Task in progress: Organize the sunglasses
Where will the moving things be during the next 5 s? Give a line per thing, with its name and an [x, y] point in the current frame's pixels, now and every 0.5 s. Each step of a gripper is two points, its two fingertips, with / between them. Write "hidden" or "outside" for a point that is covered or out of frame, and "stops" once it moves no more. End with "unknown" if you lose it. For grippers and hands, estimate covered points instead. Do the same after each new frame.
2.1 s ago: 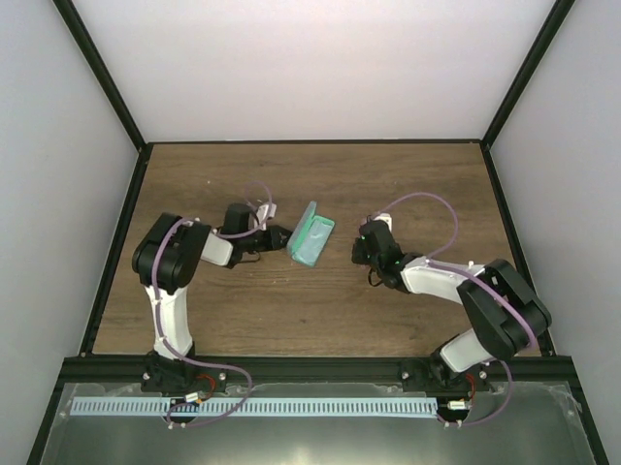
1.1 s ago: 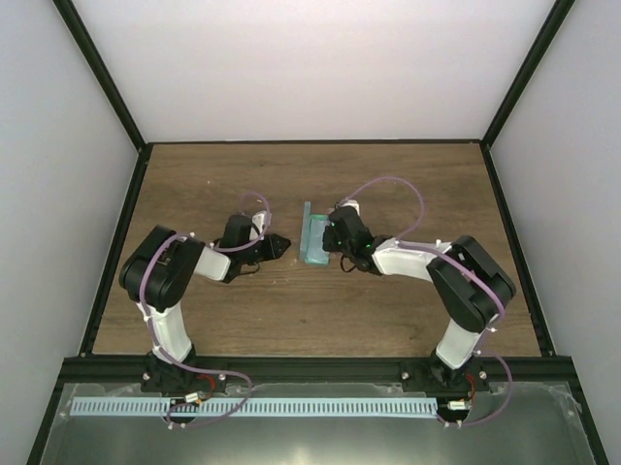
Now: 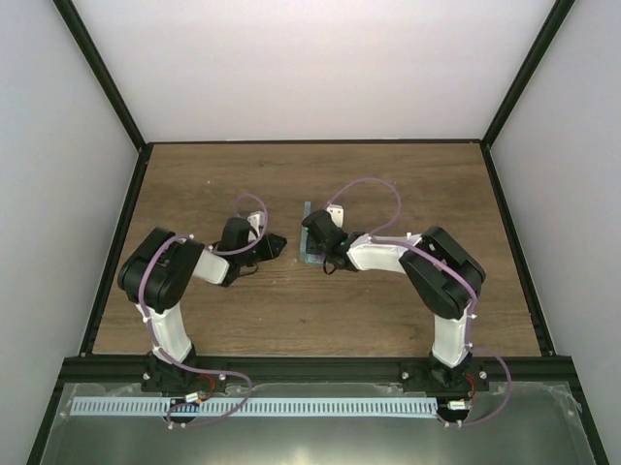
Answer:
robot's left gripper: [280, 241]/[285, 240] [280, 241]/[285, 240] [281, 241]/[285, 240] [281, 242]/[285, 241] [281, 244]/[286, 243] [281, 245]/[285, 244] [278, 245]/[282, 244] [284, 222]/[289, 221] [296, 222]/[301, 222] [305, 226]/[310, 226] [313, 224]/[319, 224]
robot's right gripper: [317, 236]/[321, 237] [314, 236]/[318, 236] [309, 235]/[320, 237] [311, 231]/[330, 233] [324, 239]/[324, 239] [312, 238]/[312, 238] [313, 239]/[313, 239] [340, 239]/[340, 239] [335, 245]/[335, 245] [329, 245]/[329, 245] [327, 242]/[327, 242]

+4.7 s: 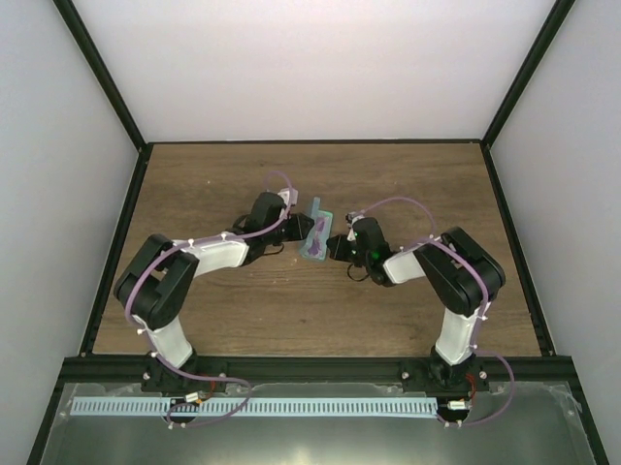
teal glasses case: [317, 233] [314, 233] [311, 233] [313, 234] [314, 234] [314, 234] [304, 234] [290, 235] [283, 236] stops
robot's left gripper: [308, 223]/[313, 222] [315, 230]/[321, 230] [314, 236]/[319, 235] [296, 228]/[326, 230] [298, 231]/[327, 236] [299, 236]/[323, 242] [294, 237]/[317, 242] [269, 239]/[293, 242] [269, 236]/[297, 239] [252, 237]/[285, 236] [234, 238]/[268, 233]
robot's right gripper: [327, 242]/[327, 242] [326, 242]/[326, 242] [331, 245]/[331, 245] [345, 240]/[357, 242] [361, 244]/[374, 247] [361, 245]/[374, 248] [358, 249]/[372, 251] [354, 251]/[367, 253] [352, 251]/[368, 253] [351, 251]/[372, 254] [358, 247]/[380, 250]

